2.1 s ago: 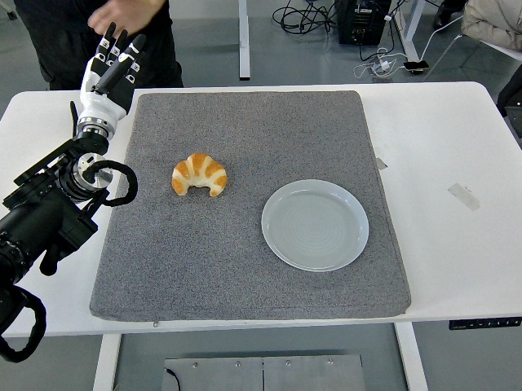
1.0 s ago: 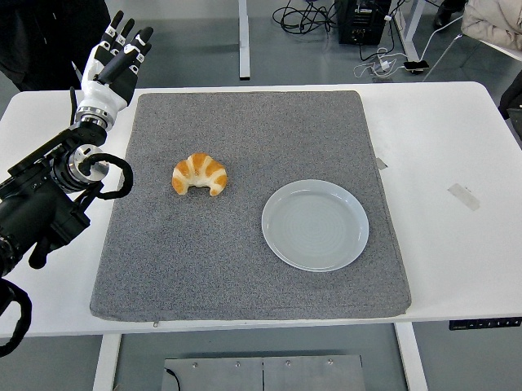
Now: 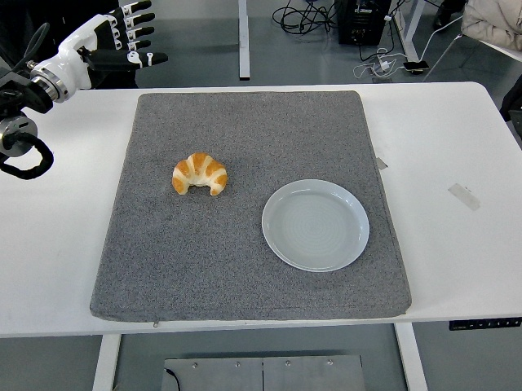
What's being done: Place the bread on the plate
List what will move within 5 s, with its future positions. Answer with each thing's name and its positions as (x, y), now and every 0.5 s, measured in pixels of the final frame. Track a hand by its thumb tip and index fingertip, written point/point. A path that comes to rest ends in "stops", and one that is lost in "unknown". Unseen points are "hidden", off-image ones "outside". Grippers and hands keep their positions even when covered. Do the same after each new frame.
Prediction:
croissant: (199, 173) (199, 173) (199, 173) (199, 173) (199, 173) (199, 173) (197, 173) (196, 174) (201, 157) (209, 118) (237, 113)
robot hand: (167, 58)/(151, 3) (192, 103)/(183, 37) (196, 158)/(205, 94) (200, 187)/(220, 127) (197, 188)/(219, 129) (195, 193)/(217, 136) (199, 192)/(220, 149) (201, 187)/(216, 161) (206, 171)/(221, 144) (214, 133)/(229, 105) (241, 128)/(260, 100)

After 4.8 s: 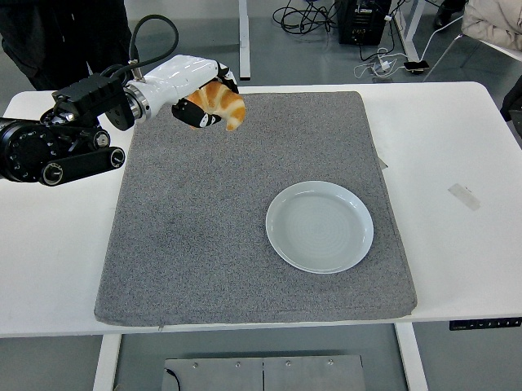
croissant: (215, 103) (272, 128) (314, 165) (319, 196) (313, 215) (310, 220) (309, 221) (311, 218) stops
robot hand: (220, 119)/(237, 90) (273, 142)/(297, 116) (312, 178)/(339, 156) (317, 206)/(344, 187) (311, 225)/(337, 207) (309, 229)/(335, 212) (308, 231)/(334, 213) (309, 232)/(344, 202) (314, 232)/(362, 180) (285, 132)/(296, 61) (230, 61)/(202, 2)

